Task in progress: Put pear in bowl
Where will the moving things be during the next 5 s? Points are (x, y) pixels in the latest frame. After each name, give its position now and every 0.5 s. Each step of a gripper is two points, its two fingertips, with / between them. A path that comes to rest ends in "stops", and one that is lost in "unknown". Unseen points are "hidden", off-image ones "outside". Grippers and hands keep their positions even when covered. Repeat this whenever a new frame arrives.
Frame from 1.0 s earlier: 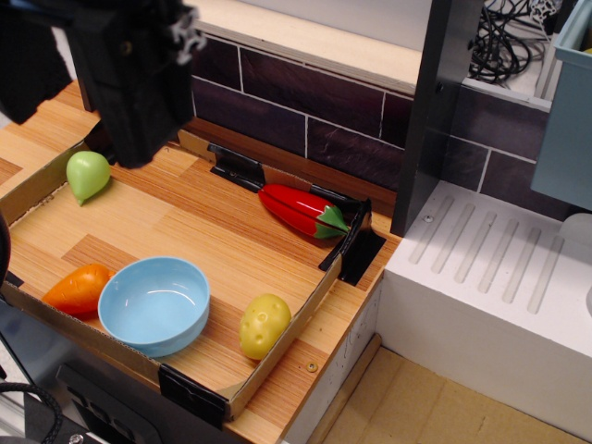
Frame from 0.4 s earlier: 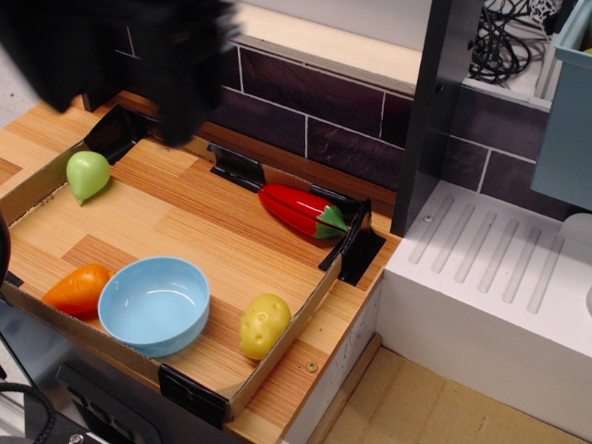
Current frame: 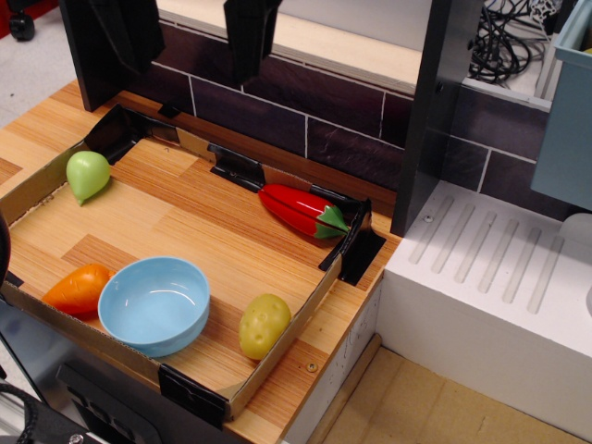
green pear: (88, 176) (88, 176) (88, 176) (88, 176) (88, 176) (88, 176) (91, 175) (99, 173) (108, 166) (151, 149) (171, 183)
black robot gripper: (139, 70)/(244, 82) (119, 78)/(213, 75) (100, 99)/(176, 92) (76, 135)/(145, 138) (70, 164)/(135, 171) (65, 172)/(127, 180) (61, 179)/(121, 187) (73, 190)/(129, 198) (85, 183)/(135, 188) (124, 175)/(181, 175) (127, 207)/(189, 208)

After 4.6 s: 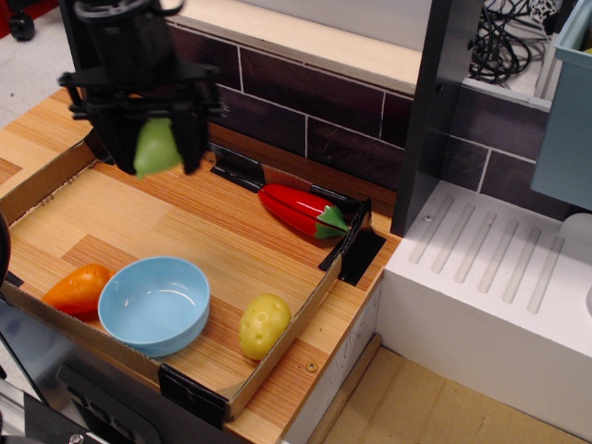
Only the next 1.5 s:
green pear: (159, 145) (174, 192) (189, 239) (204, 287)
light blue bowl: (154, 306) (163, 305) (171, 303) (180, 302)
orange carrot: (80, 290) (80, 294) (80, 299) (80, 303)
black robot gripper: (131, 173)/(191, 172) (125, 215)/(189, 217) (119, 257)/(188, 262) (113, 299)/(186, 307)

